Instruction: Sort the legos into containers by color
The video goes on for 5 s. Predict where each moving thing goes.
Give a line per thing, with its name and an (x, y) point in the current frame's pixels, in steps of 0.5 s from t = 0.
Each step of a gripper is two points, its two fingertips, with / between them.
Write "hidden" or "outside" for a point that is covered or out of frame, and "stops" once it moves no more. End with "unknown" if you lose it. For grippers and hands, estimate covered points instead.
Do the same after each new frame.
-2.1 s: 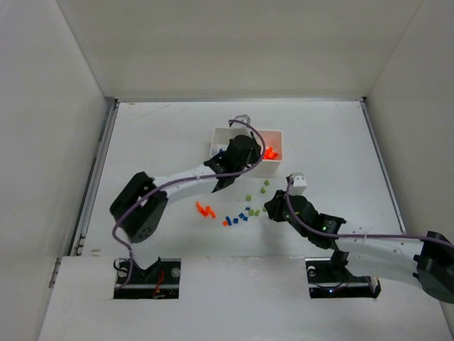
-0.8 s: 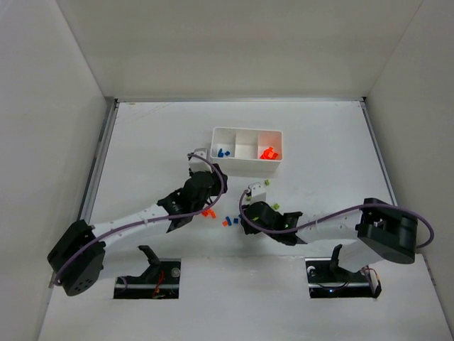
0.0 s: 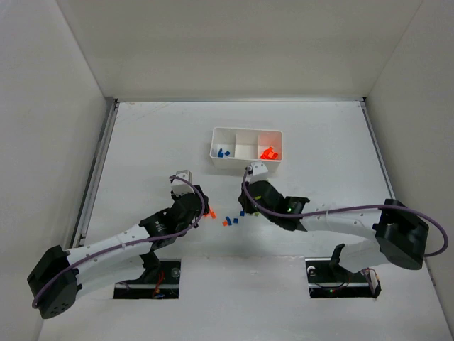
orange lego: (204, 212) hidden hidden hidden hidden hidden hidden (269, 154) stops
robot's left gripper: (196, 198)/(206, 197) (194, 206)/(203, 204) (200, 214)/(205, 213) (203, 211)/(210, 211) (208, 205)/(213, 205) (244, 160)/(249, 160) (264, 147)/(273, 147) (230, 157)/(239, 156) (204, 184)/(213, 183) (195, 186)/(204, 184) (188, 192)/(197, 190)
robot's right gripper: (240, 198)/(242, 197) (223, 143)/(227, 142) (224, 149)/(233, 147) (231, 158)/(241, 156) (248, 172)/(258, 171) (268, 200)/(270, 200) (268, 205)/(272, 205) (242, 225)/(249, 222) (232, 224)/(241, 219) (236, 219)/(239, 217) (235, 175)/(238, 174)

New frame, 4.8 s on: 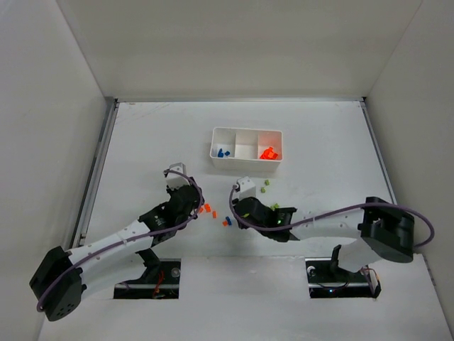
orange lego: (214, 214) (214, 214) (214, 214) hidden hidden hidden hidden (271, 154) stops
robot's left gripper: (191, 190)/(199, 188) (191, 196)/(200, 195) (203, 210)/(210, 209) (211, 216)/(218, 215) (216, 211)/(219, 211) (248, 166)/(251, 166) (267, 150)/(274, 150) (241, 157)/(250, 157) (203, 172)/(212, 170) (187, 185)/(196, 182) (191, 201)/(199, 199)
robot's right gripper: (235, 213)/(239, 211) (229, 147)/(232, 146) (225, 147)/(233, 146) (235, 165)/(244, 163) (252, 178)/(261, 177) (268, 198)/(269, 198) (267, 210)/(270, 210) (246, 226)/(253, 223) (228, 226)/(234, 222) (231, 220)/(233, 220) (227, 178)/(228, 178)

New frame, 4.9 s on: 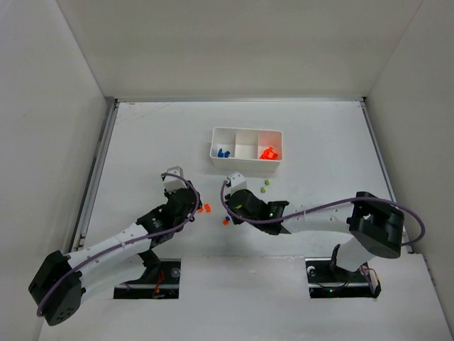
orange lego: (200, 209) hidden hidden hidden hidden hidden hidden hidden (267, 151) stops
robot's left gripper: (189, 195)/(197, 193) (193, 205)/(201, 204) (194, 207)/(201, 206) (198, 207)/(203, 206) (208, 196)/(212, 195) (249, 155)/(253, 155) (264, 147)/(272, 147) (234, 151)/(243, 150) (195, 167)/(204, 164) (182, 177)/(192, 174) (183, 193)/(192, 190)
robot's right gripper: (229, 210)/(230, 209) (226, 146)/(227, 146) (225, 150)/(233, 149) (234, 166)/(242, 164) (252, 179)/(261, 177) (268, 200)/(276, 200) (264, 212)/(270, 212) (244, 225)/(254, 222) (238, 215)/(244, 213) (241, 212)/(243, 212) (227, 152)/(229, 151)

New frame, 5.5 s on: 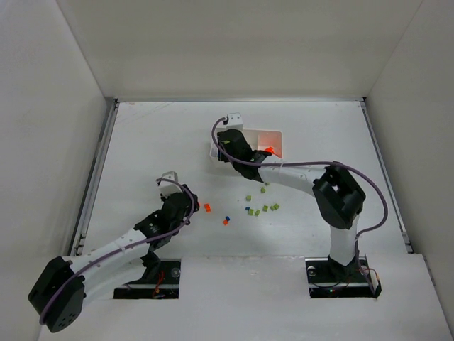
small orange lego: (198, 204) hidden hidden hidden hidden hidden hidden hidden (270, 153) stops
robot's left gripper: (186, 198)/(195, 195) (187, 204)/(195, 202) (193, 203)/(201, 201) (195, 200)/(202, 198) (195, 197)/(200, 196) (213, 175)/(217, 174) (260, 151)/(265, 150) (255, 148)/(266, 148) (226, 158)/(236, 156) (214, 161)/(224, 159) (209, 166)/(219, 164)
robot's right gripper: (221, 148)/(227, 147) (228, 152)/(236, 151) (239, 173)/(246, 171) (244, 177)/(252, 176) (250, 183)/(257, 182) (248, 210)/(255, 208) (254, 220)/(261, 218) (253, 223)/(257, 222) (237, 214)/(242, 213) (245, 212)/(251, 211) (246, 207)/(249, 207)

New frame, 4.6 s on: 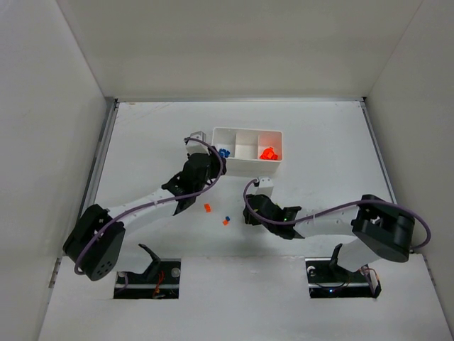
robot's left gripper: (214, 161)/(224, 159) (209, 165)/(219, 163) (208, 188)/(218, 188) (219, 206)/(228, 207) (221, 211)/(231, 214) (221, 215)/(230, 217) (226, 215)/(232, 217) (226, 213)/(229, 214) (225, 175)/(228, 175) (229, 154)/(232, 154) (223, 147)/(232, 147)
robot's right gripper: (244, 212)/(250, 211) (245, 207)/(250, 207) (245, 193)/(248, 193) (224, 141)/(226, 141) (223, 144)/(232, 143) (245, 162)/(254, 161) (247, 163)/(256, 163) (255, 168)/(264, 168) (258, 193)/(266, 192) (258, 204)/(267, 203) (246, 221)/(253, 219)

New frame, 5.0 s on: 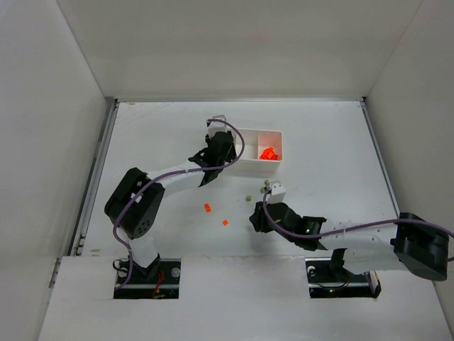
robot's left gripper: (224, 148)/(232, 147) (197, 161)/(206, 159) (179, 182)/(187, 179) (178, 194)/(186, 191) (179, 198)/(187, 195) (188, 204)/(197, 202) (200, 200)/(209, 199) (200, 200)/(208, 198) (200, 204)/(208, 201) (201, 202)/(207, 200) (203, 201)/(207, 200)
robot's right gripper: (250, 218)/(257, 216) (223, 227)/(232, 221) (204, 217)/(212, 213) (204, 212)/(209, 209) (205, 207)/(208, 206) (226, 195)/(228, 194) (265, 153)/(267, 153) (261, 144)/(271, 145) (260, 155)/(270, 156) (262, 157)/(272, 158) (274, 151)/(284, 153)

